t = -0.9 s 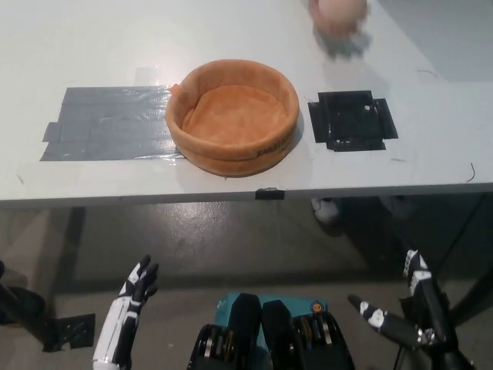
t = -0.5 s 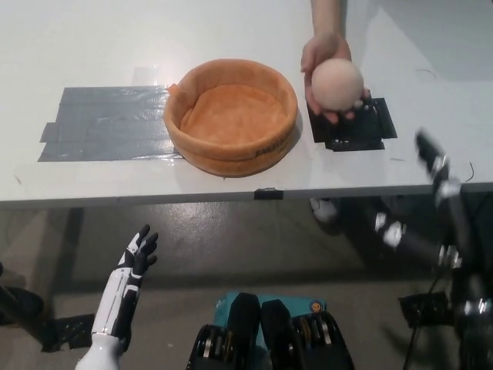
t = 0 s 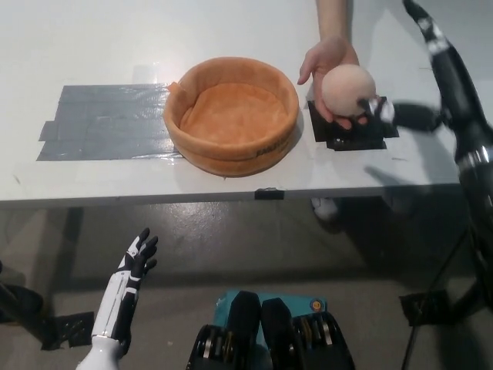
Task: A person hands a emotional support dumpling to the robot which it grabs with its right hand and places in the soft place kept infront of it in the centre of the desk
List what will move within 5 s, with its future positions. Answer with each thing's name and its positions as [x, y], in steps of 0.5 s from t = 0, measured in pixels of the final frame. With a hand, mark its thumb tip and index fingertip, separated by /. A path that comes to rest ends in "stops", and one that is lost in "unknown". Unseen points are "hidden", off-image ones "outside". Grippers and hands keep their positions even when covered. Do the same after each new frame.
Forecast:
pale pink plush dumpling: [349, 90] [351, 88] [354, 79] [353, 85] [353, 93] [349, 36] [271, 16] [233, 41] [252, 101] [262, 103] [264, 103]
left robot hand: [154, 248]/[147, 229] [155, 247]/[148, 229] [154, 244]/[149, 225] [155, 237]/[151, 217] [156, 232]/[152, 213] [158, 226]/[153, 207] [158, 225]/[154, 206] [159, 224]/[154, 205] [159, 222]/[154, 203] [159, 220]/[154, 202] [160, 214]/[156, 196]
right robot hand: [359, 103]/[405, 1] [337, 59]/[360, 0] [327, 85]/[345, 17] [328, 116]/[342, 49] [343, 117]/[355, 69] [332, 57]/[354, 10] [255, 39]/[272, 4] [218, 65]/[229, 27] [223, 116]/[229, 55] [206, 70]/[226, 17] [246, 73]/[286, 0]
human hand: [300, 82]/[330, 121] [301, 79]/[331, 119] [305, 71]/[335, 116] [303, 72]/[330, 120] [308, 81]/[328, 130] [307, 66]/[334, 112] outside outside outside outside outside

